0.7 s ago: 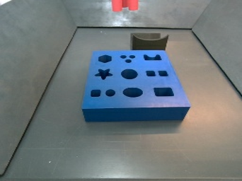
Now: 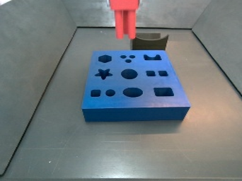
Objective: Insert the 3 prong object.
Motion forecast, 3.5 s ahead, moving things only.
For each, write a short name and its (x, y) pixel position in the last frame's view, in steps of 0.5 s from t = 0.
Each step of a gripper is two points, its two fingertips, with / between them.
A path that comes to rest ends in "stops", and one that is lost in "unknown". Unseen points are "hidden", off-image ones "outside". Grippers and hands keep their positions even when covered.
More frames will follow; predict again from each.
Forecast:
red three-prong peg: (125, 14) (126, 26) (126, 37) (126, 39) (125, 40) (125, 38) (126, 40) (127, 45)
robot gripper: (110, 6)/(140, 6) (112, 20)/(139, 22) (114, 34)/(138, 38) (116, 37)/(137, 42) (117, 36)/(135, 42) (119, 34)/(133, 41) (121, 35)/(134, 43) (122, 40)/(134, 48)

